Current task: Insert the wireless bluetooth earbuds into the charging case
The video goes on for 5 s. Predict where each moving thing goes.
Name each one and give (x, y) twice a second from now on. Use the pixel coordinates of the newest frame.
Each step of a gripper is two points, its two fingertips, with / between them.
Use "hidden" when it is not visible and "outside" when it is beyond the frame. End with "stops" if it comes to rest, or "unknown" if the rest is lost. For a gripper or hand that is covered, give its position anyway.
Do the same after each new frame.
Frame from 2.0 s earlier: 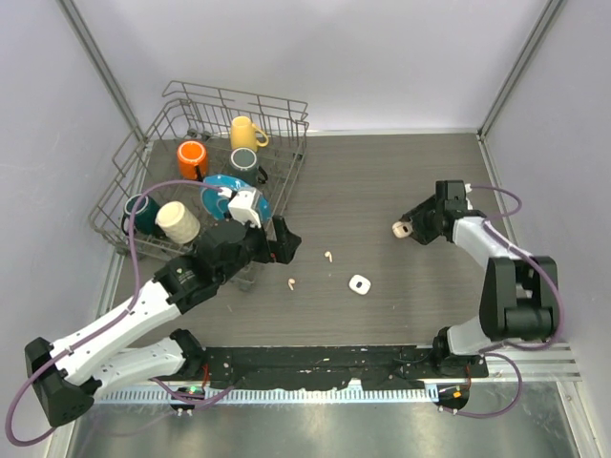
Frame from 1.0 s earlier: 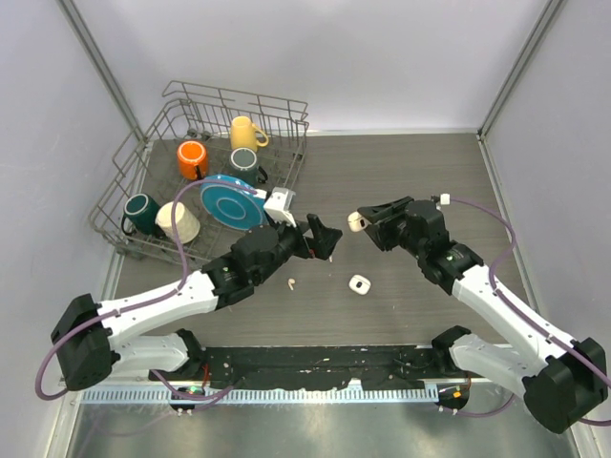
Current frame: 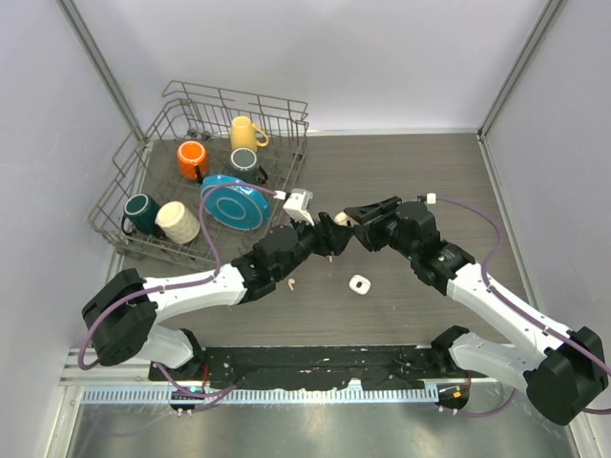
beige charging case: (344, 220) (344, 220) (345, 221) (347, 225) (327, 232) (315, 235) (316, 238) (317, 239) (317, 239) (315, 237) (313, 235)
robot's left gripper: (336, 224)/(353, 228) (345, 224)/(352, 226) (346, 223)/(354, 224) (350, 225)/(356, 228) (328, 233)/(334, 241) (317, 234)/(322, 242) (319, 238)/(323, 245) (320, 238)/(324, 246) (320, 237)/(324, 245) (303, 225)/(320, 249) (298, 222)/(315, 246)
robot's right gripper: (346, 211)/(350, 226) (346, 211)/(350, 226) (346, 213)/(350, 227) (345, 209)/(353, 231) (328, 215)/(340, 233) (320, 219)/(328, 234) (316, 227)/(326, 242) (314, 231)/(320, 244) (314, 233)/(318, 244) (314, 231)/(317, 244) (313, 226)/(314, 239)

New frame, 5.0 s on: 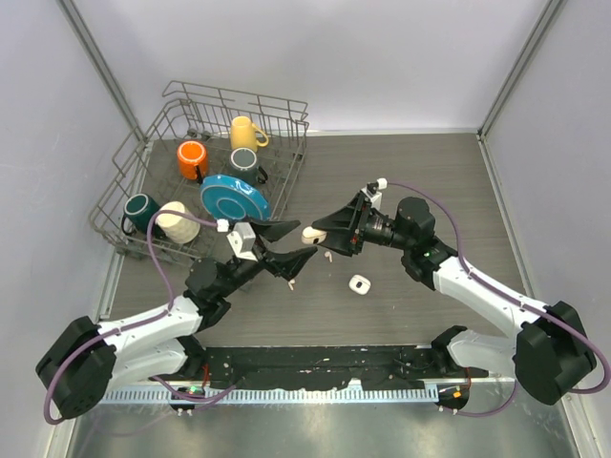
beige charging case: (313, 235) (311, 235) (311, 234) (311, 234) (311, 233) (311, 233) (306, 236) (297, 238) (296, 242) stops
robot's left gripper: (299, 222)/(315, 245) (308, 224)/(319, 241) (311, 223)/(319, 236) (313, 226)/(320, 238) (316, 229)/(320, 236) (317, 229)/(321, 237) (310, 233)/(314, 241) (298, 235)/(302, 243) (304, 241)/(308, 249) stops
robot's right gripper: (313, 226)/(314, 239) (311, 226)/(312, 239) (311, 226)/(312, 239) (311, 227)/(311, 240) (311, 226)/(312, 239) (311, 225)/(312, 238) (312, 227)/(317, 240) (321, 225)/(331, 226) (302, 252)/(315, 247) (299, 250)/(314, 246) (294, 247)/(308, 246)

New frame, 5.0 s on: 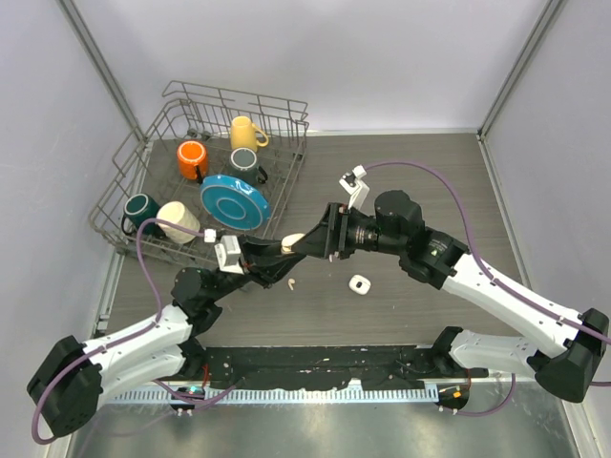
beige charging case: (293, 244) (292, 248) (288, 247) (288, 247) (288, 246) (287, 245) (286, 243) (284, 243) (279, 246) (273, 248) (273, 250)
robot's left gripper: (301, 244)/(305, 252) (298, 249)/(302, 259) (295, 247)/(299, 257) (296, 247)/(301, 256) (296, 246)/(300, 255) (296, 246)/(300, 255) (297, 246)/(301, 255) (291, 243)/(296, 252) (286, 245)/(291, 254) (282, 247)/(287, 256) (281, 249)/(286, 259)
robot's right gripper: (294, 245)/(307, 244) (292, 241)/(303, 241) (288, 246)/(299, 249) (286, 252)/(294, 255) (287, 251)/(294, 253) (288, 251)/(295, 253) (289, 251)/(297, 253) (294, 248)/(306, 247) (330, 225)/(352, 229) (345, 239)/(373, 240) (347, 236)/(375, 235)

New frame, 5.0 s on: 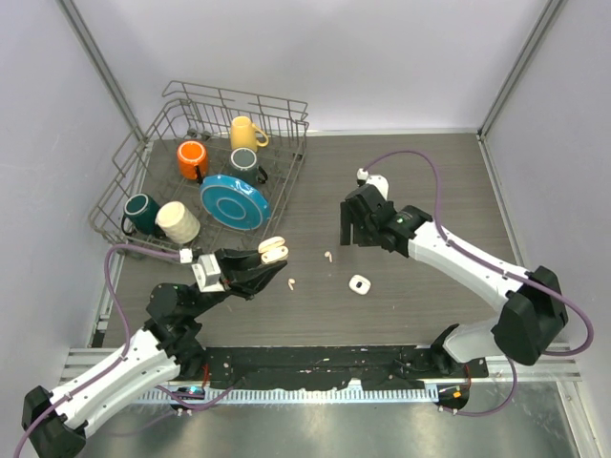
beige charging case: (273, 250) (269, 251) (265, 253) (261, 255) (261, 255) (261, 255) (262, 255) (262, 254) (262, 253) (265, 251) (269, 250)
robot's right gripper: (346, 236)/(374, 235) (340, 246)/(370, 244) (339, 249)/(358, 248) (327, 255)/(341, 252) (323, 253)/(336, 249) (324, 254)/(335, 251) (326, 253)/(333, 251) (326, 253)/(332, 251) (327, 232)/(333, 231) (338, 217)/(344, 217) (323, 216)/(330, 215)

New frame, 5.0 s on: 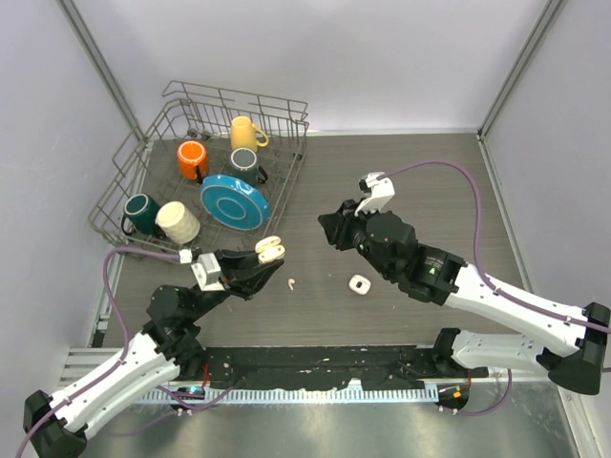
beige earbud: hidden hidden (285, 236) hidden hidden hidden hidden hidden hidden (281, 249) (282, 250)
robot's right gripper: (321, 217)/(328, 216) (291, 233)/(297, 228) (283, 235)/(289, 230) (281, 237)/(287, 232) (281, 240)/(287, 235) (280, 242)/(287, 237) (280, 243)/(286, 238) (278, 246)/(284, 240) (278, 244)/(285, 238) (281, 245)/(288, 239) (280, 250)/(286, 243)

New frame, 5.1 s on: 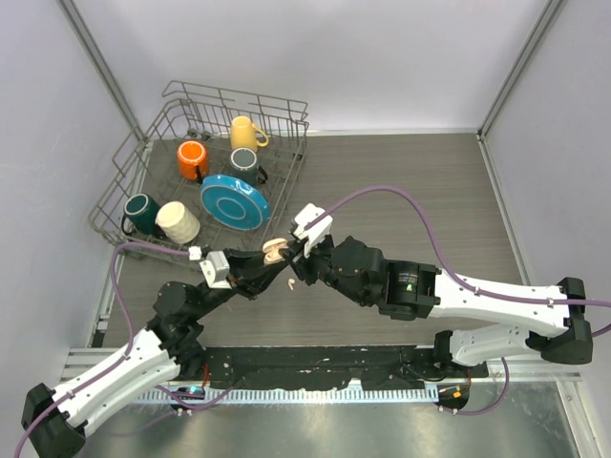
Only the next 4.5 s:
beige charging case: (276, 251) (274, 251) (272, 250) (270, 249) (269, 248) (268, 248) (266, 247) stops
beige earbud: (282, 250) (280, 251) (277, 252) hidden hidden hidden hidden hidden hidden (269, 248)
robot's right gripper: (281, 250)/(287, 244) (275, 254)/(287, 242) (275, 239)/(303, 222) (279, 233)/(298, 224) (270, 251)/(286, 245) (265, 255)/(273, 252) (266, 252)/(272, 250) (266, 253)/(273, 250) (265, 257)/(278, 251) (279, 246)/(293, 236)

